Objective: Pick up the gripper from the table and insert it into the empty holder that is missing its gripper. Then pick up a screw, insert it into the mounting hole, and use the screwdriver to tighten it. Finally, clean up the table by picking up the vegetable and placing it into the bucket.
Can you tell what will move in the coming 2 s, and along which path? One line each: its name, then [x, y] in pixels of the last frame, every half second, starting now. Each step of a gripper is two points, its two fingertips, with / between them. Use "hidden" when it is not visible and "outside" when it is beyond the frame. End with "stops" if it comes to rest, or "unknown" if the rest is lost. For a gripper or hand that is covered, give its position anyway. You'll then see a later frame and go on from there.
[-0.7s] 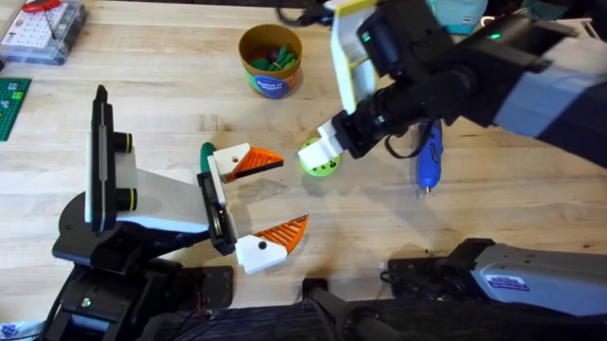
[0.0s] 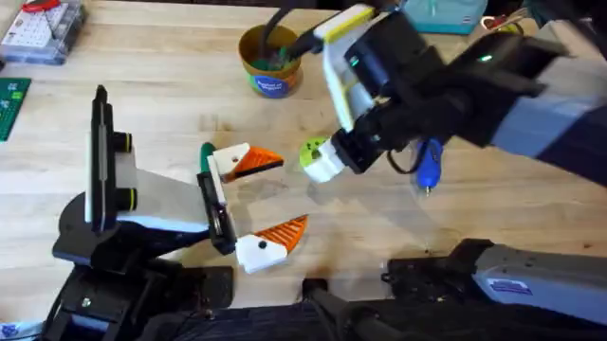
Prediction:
right gripper: [310, 175]/[322, 152] [319, 173]/[328, 154] [320, 172]/[328, 155] stops

